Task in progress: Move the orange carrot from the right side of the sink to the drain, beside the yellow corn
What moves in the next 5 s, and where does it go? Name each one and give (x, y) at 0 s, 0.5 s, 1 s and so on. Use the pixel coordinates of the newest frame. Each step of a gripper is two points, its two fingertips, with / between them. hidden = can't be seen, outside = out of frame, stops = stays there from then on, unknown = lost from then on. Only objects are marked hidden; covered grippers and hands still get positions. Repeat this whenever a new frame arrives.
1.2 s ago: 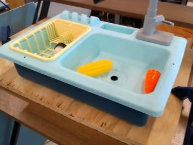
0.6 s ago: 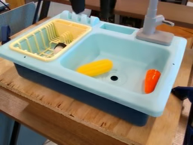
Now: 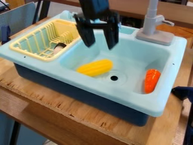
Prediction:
orange toy carrot: (152, 81) (152, 81) (152, 81) (152, 81) (148, 80) (144, 79) (139, 75) (129, 69) (118, 62) (111, 70) (118, 69)
black robot gripper: (90, 46)/(111, 49) (109, 52)/(130, 55) (124, 58)/(146, 61) (130, 73)/(153, 77) (134, 79)/(154, 82) (136, 81)/(153, 84) (132, 76)/(147, 81) (124, 70)/(138, 76) (113, 63)/(126, 69) (106, 71)/(119, 76) (113, 71)/(126, 75)

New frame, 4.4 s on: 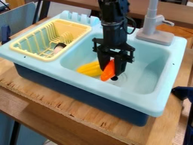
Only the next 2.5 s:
orange toy carrot: (110, 70) (117, 69) (124, 69) (123, 69) (121, 70) (120, 70)
black robot gripper: (104, 71)/(118, 76) (111, 71)/(124, 75) (119, 71)/(131, 74) (114, 54)/(130, 60) (109, 38)/(129, 45) (104, 22)/(128, 30)

